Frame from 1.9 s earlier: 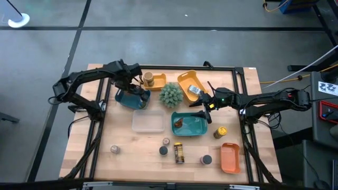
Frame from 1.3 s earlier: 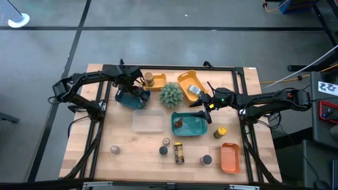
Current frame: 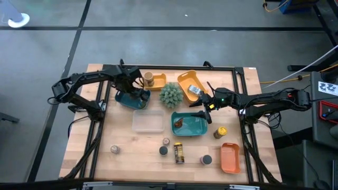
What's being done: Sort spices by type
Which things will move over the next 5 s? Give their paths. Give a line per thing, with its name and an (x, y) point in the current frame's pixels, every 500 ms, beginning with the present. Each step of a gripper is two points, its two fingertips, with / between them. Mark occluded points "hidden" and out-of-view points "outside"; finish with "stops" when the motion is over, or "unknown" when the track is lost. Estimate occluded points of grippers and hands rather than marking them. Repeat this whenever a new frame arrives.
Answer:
robot's left gripper: (126, 92)/(133, 95) (122, 89)/(130, 93) (128, 99)/(135, 103) (146, 124)/(150, 130) (159, 143)/(161, 152) (166, 143)/(166, 153) (165, 145)/(165, 155) (165, 146)/(165, 156) (167, 147)/(167, 157) (167, 148)/(167, 155) (152, 121)/(154, 128)

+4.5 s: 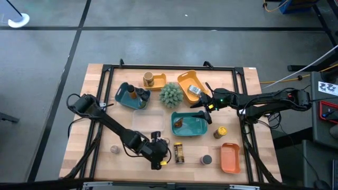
robot's left gripper: (167, 148)/(167, 155) (152, 121)/(154, 128) (133, 99)/(137, 104) (132, 96)/(137, 101) (135, 96)/(140, 100) (133, 96)/(141, 101) (136, 96)/(143, 102) (136, 97)/(143, 103) (128, 130)/(135, 135) (118, 145)/(125, 152) (114, 146)/(121, 154)

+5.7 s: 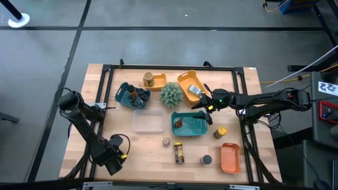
robot's left gripper: (110, 147)/(118, 153) (112, 147)/(120, 153) (115, 150)/(120, 153) (130, 141)/(134, 145) (141, 119)/(146, 122) (142, 119)/(147, 122) (143, 120)/(148, 124) (147, 121)/(151, 125) (147, 121)/(151, 125) (146, 120)/(152, 125) (148, 116)/(153, 121)

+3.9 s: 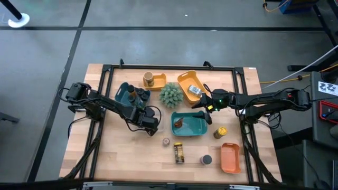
robot's left gripper: (147, 121)/(151, 125) (146, 120)/(152, 126) (148, 117)/(153, 123) (168, 121)/(170, 128) (168, 137)/(169, 146) (168, 137)/(167, 146) (168, 138)/(167, 147) (168, 138)/(168, 147) (169, 140)/(169, 146) (170, 138)/(171, 144) (163, 121)/(165, 127)

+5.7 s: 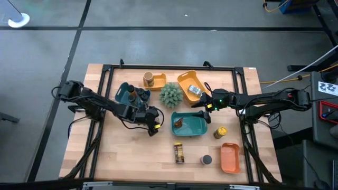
robot's right gripper: (192, 115)/(192, 107) (191, 115)/(191, 107) (191, 115)/(191, 107) (194, 116)/(193, 108) (203, 124)/(198, 116) (211, 145)/(205, 135) (216, 157)/(209, 147) (215, 161)/(211, 151) (214, 162)/(210, 152) stops

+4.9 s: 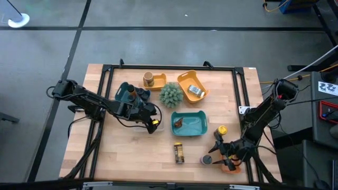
pink spice jar with dark gray lid: (206, 160) (206, 160) (206, 160) (203, 158) (195, 148) (187, 138) (179, 129) (180, 129) (180, 128) stops
robot's left gripper: (157, 114)/(161, 121) (157, 114)/(161, 121) (157, 114)/(161, 121) (157, 114)/(161, 122) (165, 114)/(167, 122) (168, 121)/(169, 130) (172, 120)/(172, 130) (177, 123)/(178, 133) (183, 122)/(184, 132) (183, 123)/(184, 130) (181, 119)/(182, 127)
robot's right gripper: (212, 163)/(209, 153) (209, 165)/(206, 155) (207, 166)/(203, 156) (203, 162)/(200, 155) (195, 157)/(194, 150) (182, 141)/(181, 134) (177, 133)/(177, 126) (177, 133)/(177, 127) (177, 134)/(178, 127) (177, 134)/(178, 126) (178, 136)/(179, 123)

